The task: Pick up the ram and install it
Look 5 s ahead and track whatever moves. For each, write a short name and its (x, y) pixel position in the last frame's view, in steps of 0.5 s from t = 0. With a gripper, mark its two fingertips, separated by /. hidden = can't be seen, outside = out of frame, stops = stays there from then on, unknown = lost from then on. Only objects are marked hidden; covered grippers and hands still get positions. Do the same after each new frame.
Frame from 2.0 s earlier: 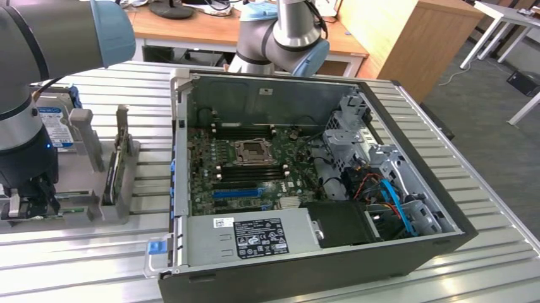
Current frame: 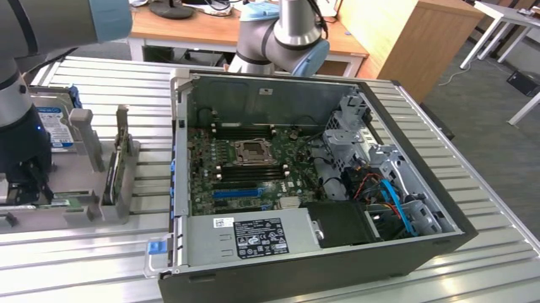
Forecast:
green RAM stick: (30, 205) (26, 201) (23, 196) (19, 190) (16, 184) (15, 178) (13, 172) (11, 165) (10, 158) (8, 150) (7, 141)
black robot gripper: (41, 203)/(43, 199) (38, 199)/(40, 195) (35, 194)/(37, 190) (31, 188)/(32, 185) (26, 182)/(28, 179) (22, 176)/(24, 173) (18, 170)/(20, 166) (14, 163)/(16, 159) (9, 155)/(11, 152) (4, 147)/(7, 144) (2, 139)/(4, 136)

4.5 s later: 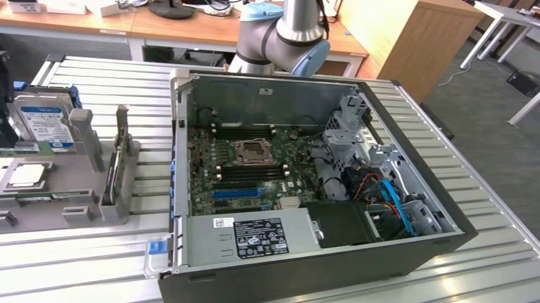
green RAM stick: (8, 150) (7, 141) (6, 134) (5, 127) (4, 121) (4, 116) (3, 114) (3, 114) (7, 114) (11, 114) (15, 114)
black robot gripper: (4, 147)/(7, 144) (2, 139)/(4, 136) (0, 134)/(2, 130) outside outside outside outside outside outside outside outside

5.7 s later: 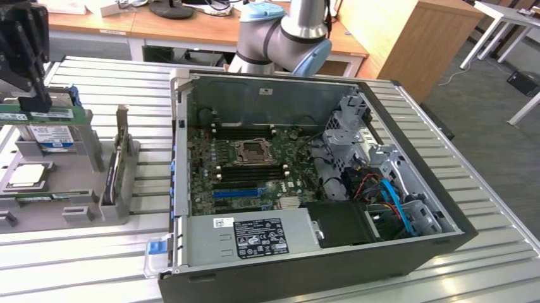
green RAM stick: (21, 114) (31, 115) (43, 115) (57, 115) (74, 116) (91, 117) (111, 118) (126, 119) (143, 119) (159, 120) (173, 120)
black robot gripper: (35, 112)/(38, 109) (47, 113)/(50, 109) (60, 113)/(63, 109) (74, 113)/(77, 109) (93, 114)/(95, 110) (112, 114)/(114, 111) (133, 116)/(134, 112) (148, 116)/(149, 113) (165, 117)/(166, 113) (180, 117)/(181, 114) (194, 117)/(195, 114)

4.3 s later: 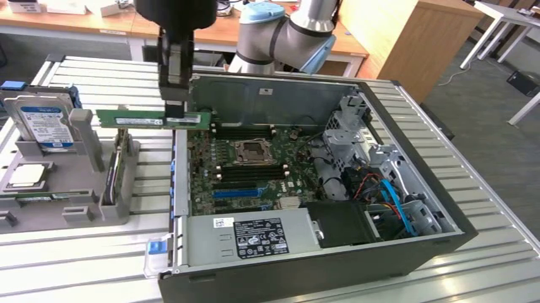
green RAM stick: (154, 120) (168, 120) (182, 120) (196, 120) (208, 120) (220, 121) (234, 121) (247, 121) (258, 121) (270, 122) (281, 122)
black robot gripper: (175, 117)/(176, 114) (189, 117)/(189, 114) (203, 118)/(203, 114) (217, 118)/(217, 115) (229, 119)/(229, 115) (241, 119)/(241, 115) (255, 119)/(254, 116) (269, 120)/(268, 116) (280, 120)/(279, 116) (291, 120)/(290, 117) (302, 120)/(301, 117)

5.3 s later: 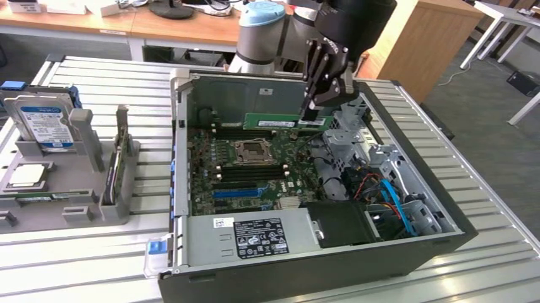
green RAM stick: (288, 122) (289, 122) (286, 116) (284, 111) (281, 106) (280, 102) (279, 98) (277, 95) (277, 96) (275, 99) (273, 102)
black robot gripper: (309, 120)/(307, 117) (310, 120)/(309, 117) (306, 114)/(305, 110) (303, 108)/(301, 105) (300, 104)/(299, 100) (299, 100)/(297, 97) (297, 96)/(295, 93) (295, 93)/(293, 90) (295, 93)/(293, 91) (294, 96)/(292, 94) (293, 100)/(291, 97)

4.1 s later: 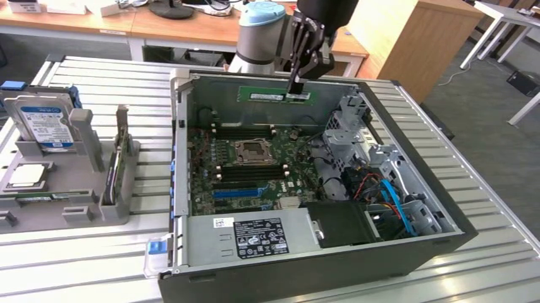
green RAM stick: (277, 96) (275, 100) (273, 103) (273, 106) (272, 110) (270, 114) (270, 116) (269, 118) stops
black robot gripper: (294, 93)/(293, 91) (293, 97)/(292, 95) (292, 100)/(291, 98) (291, 104)/(289, 101) (290, 108)/(288, 105) (289, 112)/(287, 109) (288, 114)/(286, 112) (288, 116)/(286, 114) stops

